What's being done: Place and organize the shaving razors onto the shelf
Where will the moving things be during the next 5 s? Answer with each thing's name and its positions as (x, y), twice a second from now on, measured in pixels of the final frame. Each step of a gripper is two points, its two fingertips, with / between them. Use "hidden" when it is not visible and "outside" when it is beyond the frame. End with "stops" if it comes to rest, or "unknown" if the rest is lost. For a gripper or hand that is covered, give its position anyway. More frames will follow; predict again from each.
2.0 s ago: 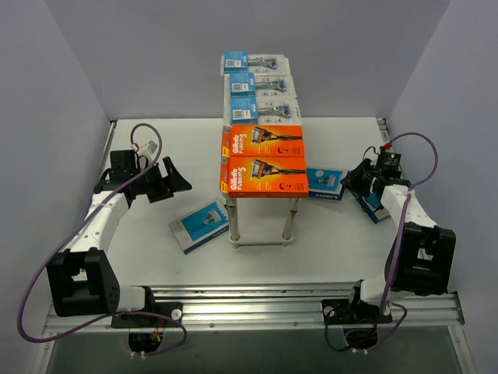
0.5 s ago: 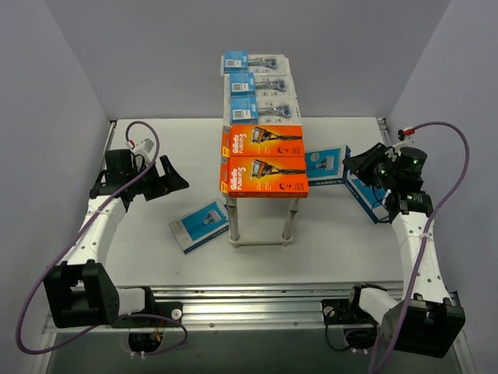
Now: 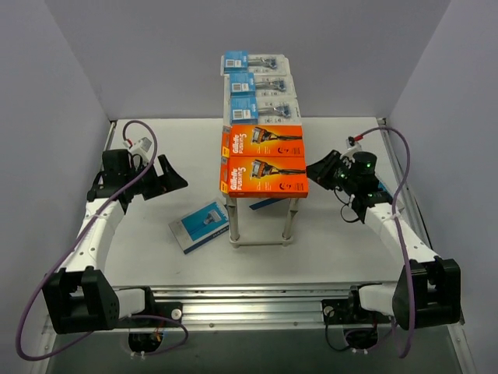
blue Harry's razor box: (274, 185) (263, 182) (263, 179) hidden hidden hidden hidden hidden hidden hidden hidden
robot's right gripper: (302, 171)/(303, 172) (288, 173)/(289, 174) (286, 170)/(286, 171) (284, 168)/(284, 168) (285, 166)/(286, 166) (288, 164)/(288, 164) (286, 161)/(287, 162) (286, 158)/(286, 159) (285, 156)/(285, 156) (285, 156)/(285, 156) (287, 155)/(291, 160)

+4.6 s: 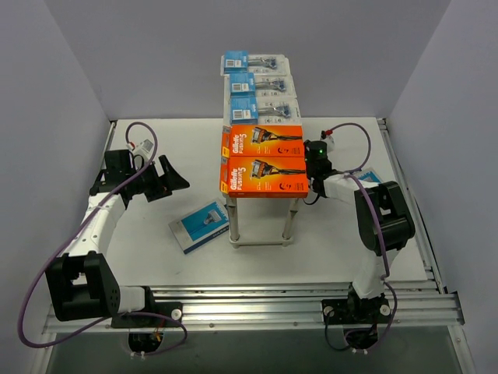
blue Harry's razor box: (373, 195) (373, 195) (373, 195) (373, 195) (373, 195) (369, 190) (361, 183) (360, 180) (358, 178) (356, 177) (351, 174)
robot's right gripper: (284, 155)/(285, 156) (287, 154)/(293, 161) (323, 143)/(332, 154) (375, 184)/(388, 205) (381, 204)/(392, 226) (378, 198)/(388, 219) (342, 189)/(354, 206) (361, 174)/(372, 192) (375, 182)/(384, 201) (353, 182)/(364, 199) (347, 172)/(357, 186)

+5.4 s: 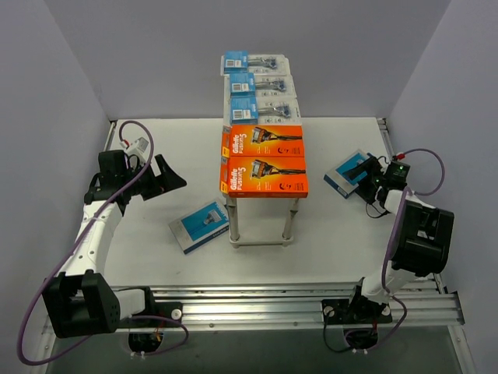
blue Harry's razor box: (351, 174) (350, 163) (349, 155) (349, 154) (349, 154) (349, 154) (347, 153) (342, 151) (324, 157) (321, 170) (334, 175)
robot's left gripper: (168, 189)/(186, 182) (168, 189)/(186, 182) (167, 189)/(185, 182) (168, 189)/(186, 181) (173, 190)/(190, 183) (175, 190)/(192, 184) (176, 191)/(192, 184) (176, 191)/(192, 184) (175, 191)/(192, 184) (182, 194)/(200, 189) (180, 196)/(199, 191)
robot's right gripper: (344, 174)/(354, 188) (329, 167)/(340, 181) (325, 143)/(336, 156) (365, 140)/(374, 151) (371, 143)/(382, 154) (374, 143)/(389, 154) (367, 149)/(380, 157) (366, 150)/(369, 152) (349, 159)/(349, 159) (343, 183)/(343, 183) (360, 174)/(360, 174)

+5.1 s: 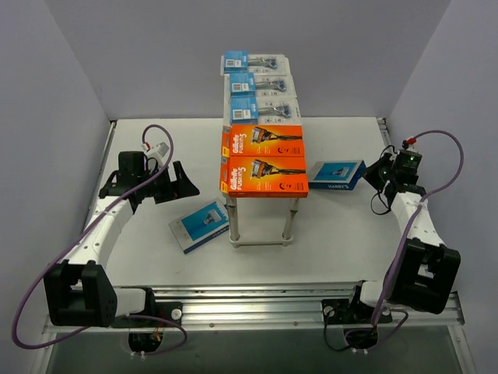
blue Harry's razor box: (335, 175) (347, 175) (350, 167) (330, 164) (309, 174) (290, 187) (276, 196) (268, 203) (265, 206) (264, 203) (263, 197)
robot's right gripper: (361, 172)/(361, 172) (362, 167)/(362, 167) (359, 150)/(359, 150) (346, 147)/(346, 147) (328, 161)/(328, 161) (303, 172)/(303, 172) (288, 181)/(288, 181) (294, 193)/(294, 193) (296, 199)/(296, 199) (294, 199)/(294, 199) (293, 190)/(293, 190)

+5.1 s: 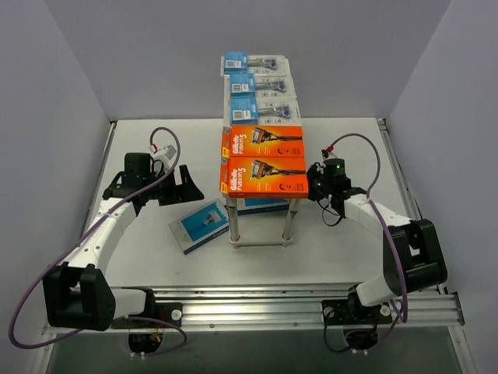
robot's left gripper: (185, 199)/(204, 196) (185, 199)/(204, 196) (185, 199)/(204, 196) (186, 199)/(204, 196) (186, 199)/(204, 196) (186, 199)/(205, 196) (186, 199)/(205, 196) (184, 200)/(203, 196) (179, 210)/(200, 204) (177, 221)/(199, 215) (173, 221)/(195, 214)
robot's right gripper: (292, 189)/(292, 189) (291, 185)/(291, 185) (291, 183)/(291, 183) (290, 182)/(290, 182) (289, 181)/(289, 181) (289, 181)/(289, 181) (288, 177)/(295, 182) (301, 170)/(308, 177) (311, 173)/(319, 180) (323, 183)/(330, 191) (321, 185)/(328, 192)

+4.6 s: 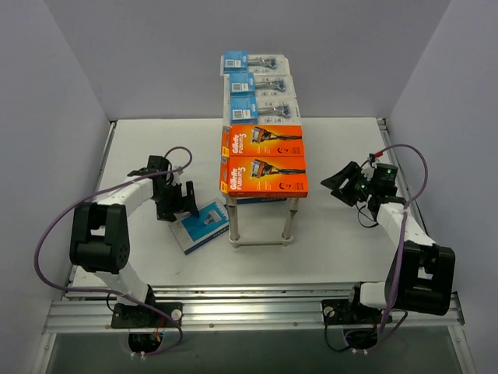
blue Harry's razor box: (202, 226) (196, 221) (180, 214) (183, 209) (188, 202) (212, 205) (215, 205) (215, 205) (222, 205) (234, 204) (245, 204)
robot's left gripper: (177, 221)/(199, 215) (170, 220)/(192, 213) (156, 219)/(176, 207) (159, 211)/(179, 200) (167, 200)/(187, 192) (196, 199)/(215, 192) (177, 190)/(194, 179) (169, 228)/(184, 209) (172, 219)/(185, 200) (210, 196)/(221, 179) (189, 203)/(197, 184)
robot's right gripper: (323, 183)/(330, 191) (321, 184)/(328, 192) (320, 185)/(327, 192) (320, 186)/(326, 193) (319, 186)/(326, 194) (319, 187)/(325, 194) (319, 188)/(325, 195) (319, 188)/(325, 195) (318, 189)/(325, 196) (318, 192)/(325, 199) (318, 193)/(324, 200)

